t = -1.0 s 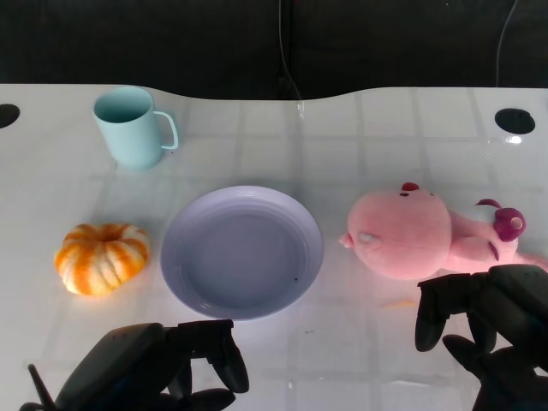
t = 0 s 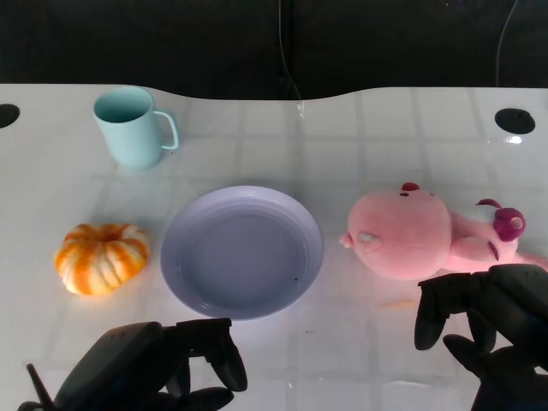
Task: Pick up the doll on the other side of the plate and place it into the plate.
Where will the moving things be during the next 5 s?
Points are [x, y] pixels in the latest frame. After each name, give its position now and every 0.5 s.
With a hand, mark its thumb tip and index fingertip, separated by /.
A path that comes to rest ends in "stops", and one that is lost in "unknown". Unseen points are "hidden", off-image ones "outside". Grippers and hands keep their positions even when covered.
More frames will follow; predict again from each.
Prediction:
pink plush doll: [435, 235] [435, 235] [435, 235] [435, 235] [435, 235] [432, 226] [432, 227] [424, 219] [410, 187] [335, 174] [277, 197]
left robot hand: [230, 395]/[241, 387] [228, 395]/[238, 388] [228, 396]/[239, 390] [228, 398]/[239, 391] [230, 402]/[241, 396] [235, 408]/[248, 404] [239, 409]/[253, 406] [239, 409]/[252, 406] [238, 409]/[252, 408] [244, 409]/[259, 409] [248, 409]/[263, 409]
right robot hand: [445, 337]/[422, 347] [437, 310]/[405, 289] [450, 275]/[431, 182] [479, 277]/[462, 163] [476, 265]/[460, 194] [458, 253]/[445, 198] [460, 251]/[446, 201] [452, 234]/[439, 190] [442, 200]/[428, 154] [371, 183]/[354, 136] [309, 195]/[289, 147]

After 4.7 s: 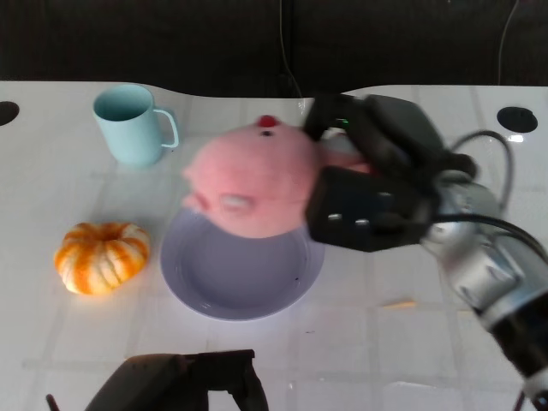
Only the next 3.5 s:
pink plush doll: [289, 178] [269, 209] [249, 241] [248, 243] stops
left robot hand: [247, 409]/[263, 409] [248, 409]/[263, 409] [248, 409]/[264, 409] [251, 409]/[265, 408] [254, 409]/[267, 405] [253, 406]/[265, 401] [247, 404]/[258, 398] [240, 404]/[251, 398]
right robot hand: [325, 183]/[308, 136] [299, 202]/[276, 154] [272, 221]/[243, 172] [321, 240]/[291, 202] [370, 258]/[339, 232] [423, 294]/[396, 287] [458, 338]/[437, 349] [451, 341]/[431, 351]

